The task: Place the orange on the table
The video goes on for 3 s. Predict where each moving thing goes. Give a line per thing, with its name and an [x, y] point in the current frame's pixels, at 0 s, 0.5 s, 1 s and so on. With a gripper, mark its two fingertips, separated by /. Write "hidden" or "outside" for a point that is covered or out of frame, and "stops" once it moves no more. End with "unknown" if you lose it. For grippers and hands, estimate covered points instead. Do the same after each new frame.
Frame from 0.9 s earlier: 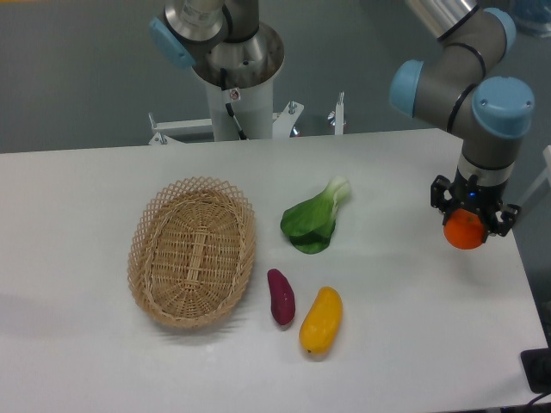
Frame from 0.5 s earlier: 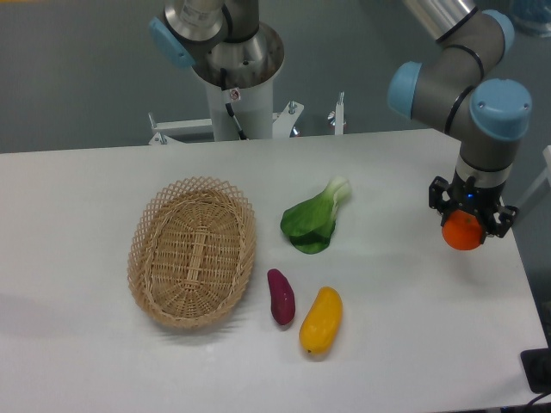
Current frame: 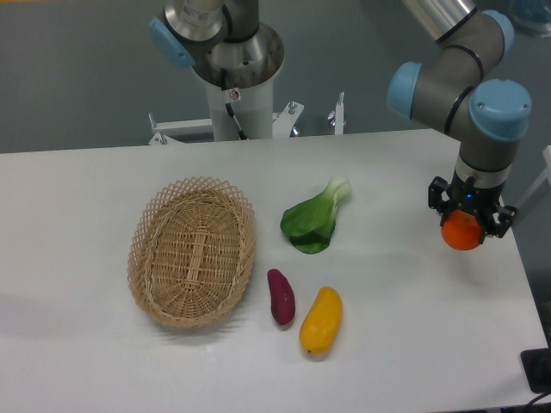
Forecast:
orange: [461, 231] [451, 232] [422, 247] [393, 264] [383, 273] stops
gripper: [475, 238]/[452, 228] [464, 237]/[442, 227] [431, 256]/[410, 244] [404, 272]/[382, 261] [401, 280]/[360, 258] [426, 281]/[380, 261] [460, 256]/[412, 237]

